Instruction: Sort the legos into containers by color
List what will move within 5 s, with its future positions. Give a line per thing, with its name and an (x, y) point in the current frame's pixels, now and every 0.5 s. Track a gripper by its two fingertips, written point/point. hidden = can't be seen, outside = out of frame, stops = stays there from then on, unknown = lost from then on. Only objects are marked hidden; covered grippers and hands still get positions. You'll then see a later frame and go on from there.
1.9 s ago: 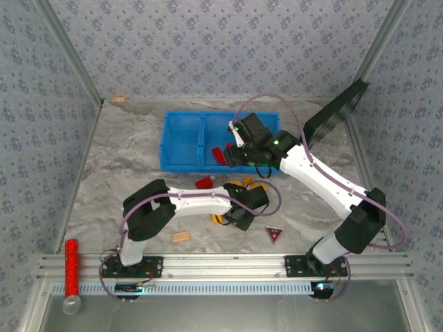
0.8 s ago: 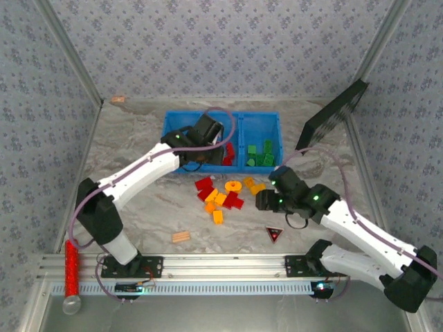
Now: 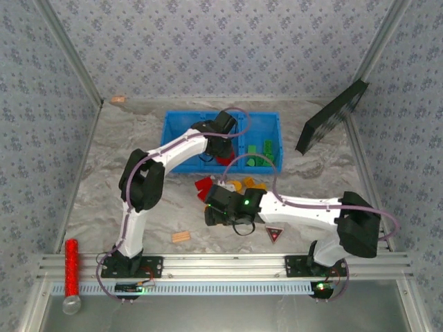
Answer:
robot's left gripper: (220, 152)/(224, 153) (219, 153)/(225, 154) (216, 153)/(228, 155) (217, 140)/(229, 142) (181, 152)/(196, 153) (149, 188)/(165, 187) (163, 211)/(178, 209) (172, 218)/(187, 218) (186, 210)/(203, 217) (195, 207)/(211, 216) (203, 205)/(218, 214)
robot's right gripper: (211, 217)/(229, 216) (204, 217)/(223, 214) (209, 220)/(226, 217) (213, 219)/(224, 217) (218, 219)/(224, 217) (209, 184)/(216, 182) (185, 157)/(190, 155) (182, 148)/(187, 144) (180, 148)/(185, 144) stops

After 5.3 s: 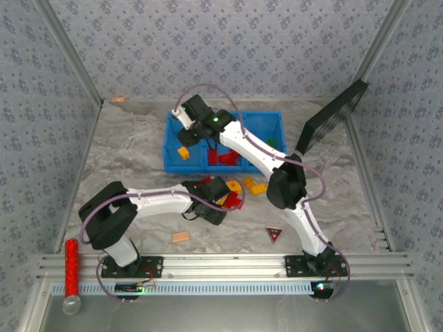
yellow rectangular brick: (258, 188) (258, 188) (258, 188) (258, 188) (258, 188) (258, 188) (258, 190) (258, 194) (243, 182) (208, 157) (184, 151)
robot's left gripper: (204, 207)/(219, 216) (210, 209)/(217, 214) (207, 210)/(213, 212) (197, 155)/(203, 156) (188, 143)/(194, 142) (185, 146)/(194, 146) (185, 146)/(195, 145) (180, 134)/(192, 133) (165, 138)/(178, 137) (150, 156)/(164, 155) (150, 183)/(165, 181)
robot's right gripper: (183, 138)/(191, 131) (225, 144)/(236, 138) (261, 179)/(278, 179) (260, 180)/(277, 188) (260, 180)/(272, 196) (260, 184)/(270, 199) (257, 182)/(265, 195) (260, 190)/(264, 195) (248, 189)/(254, 191) (198, 142)/(204, 140) (185, 146)/(189, 142)

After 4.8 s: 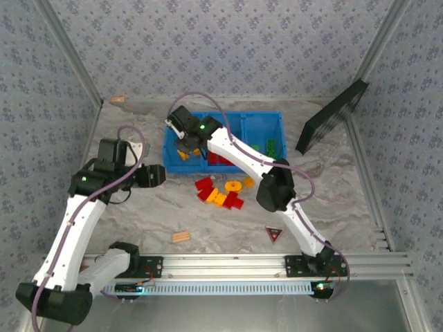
yellow rectangular brick: (184, 151) hidden hidden (194, 160) (193, 160) (193, 160) (193, 160) (195, 160) (195, 160) hidden (195, 160)
yellow oval brick: (233, 186) (233, 186) (233, 186) hidden hidden (233, 186) (233, 186) (233, 186) (233, 184) (233, 176) hidden
robot's left gripper: (149, 174)/(163, 173) (152, 185)/(166, 183) (165, 199)/(181, 198) (195, 196)/(210, 201) (223, 185)/(239, 192) (227, 182)/(245, 190) (223, 183)/(240, 190) (227, 185)/(239, 190) (227, 185)/(239, 190) (229, 162)/(242, 166) (186, 128)/(200, 129)
robot's right gripper: (185, 145)/(190, 141) (185, 152)/(188, 147) (182, 159)/(189, 150) (186, 148)/(195, 138) (245, 138)/(264, 130) (271, 158)/(293, 155) (274, 157)/(295, 156) (272, 156)/(292, 157) (283, 159)/(304, 164) (275, 188)/(291, 199) (246, 196)/(263, 208)

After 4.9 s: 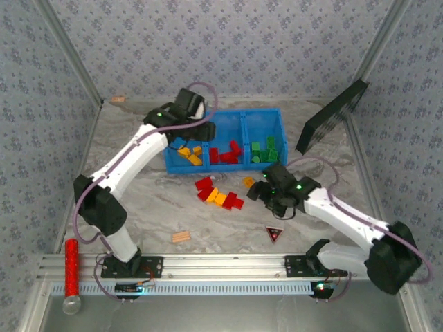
yellow oval brick: hidden (183, 142) (185, 146) (186, 149) (187, 151) (187, 151) (190, 154) (185, 159) (181, 163) stops
red square brick: (238, 203) (238, 203) hidden hidden hidden hidden hidden hidden hidden hidden (251, 206)
robot's left gripper: (197, 131)/(211, 133) (175, 133)/(188, 133) (181, 142)/(193, 141) (183, 145)/(195, 144) (185, 147)/(197, 146) (185, 148)/(198, 146) (183, 144)/(198, 143) (183, 135)/(198, 134) (180, 133)/(197, 131) (172, 125)/(191, 123) (170, 127)/(189, 125)
robot's right gripper: (252, 196)/(269, 208) (228, 188)/(242, 202) (224, 191)/(237, 207) (225, 194)/(237, 210) (228, 196)/(235, 206) (232, 200)/(241, 209) (232, 202)/(239, 207) (233, 199)/(243, 205) (226, 199)/(241, 207) (231, 206)/(242, 212) (235, 210)/(242, 212)

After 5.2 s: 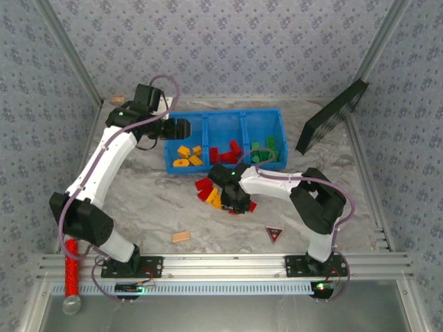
red rectangular brick: (235, 206) (230, 179) (225, 152) (224, 148) (224, 147) (224, 147) (224, 147) (224, 147) (224, 147) (224, 147) hidden
robot's left gripper: (167, 132)/(187, 131) (166, 167)/(187, 171) (186, 190)/(207, 197) (204, 204)/(225, 210) (236, 199)/(254, 209) (243, 200)/(259, 210) (241, 204)/(255, 213) (248, 205)/(256, 210) (238, 190)/(244, 194) (235, 132)/(242, 134) (228, 141)/(235, 142)
robot's right gripper: (231, 209)/(237, 211) (225, 175)/(232, 174) (220, 144)/(226, 141) (222, 149)/(229, 146) (221, 150)/(232, 145) (224, 133)/(238, 129) (263, 127)/(279, 127) (278, 143)/(293, 145) (287, 165)/(302, 170) (262, 186)/(277, 186) (247, 185)/(263, 179)

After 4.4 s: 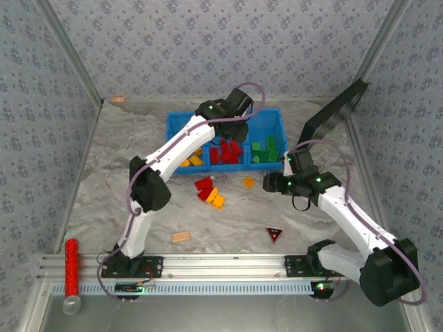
robot's left gripper: (234, 134)/(241, 136) (231, 139)/(237, 140) (225, 148)/(231, 149) (220, 152)/(232, 153) (220, 150)/(232, 152) (217, 136)/(231, 139) (179, 133)/(196, 134) (151, 158)/(169, 156) (145, 182)/(163, 178) (153, 193)/(171, 187) (172, 201)/(192, 198)
robot's right gripper: (266, 184)/(281, 185) (249, 185)/(264, 179) (242, 188)/(256, 180) (242, 188)/(254, 180) (243, 188)/(250, 183) (238, 181)/(244, 178) (224, 167)/(229, 164) (194, 154)/(199, 150) (188, 154)/(192, 149) (186, 159)/(193, 152) (183, 149)/(192, 141)

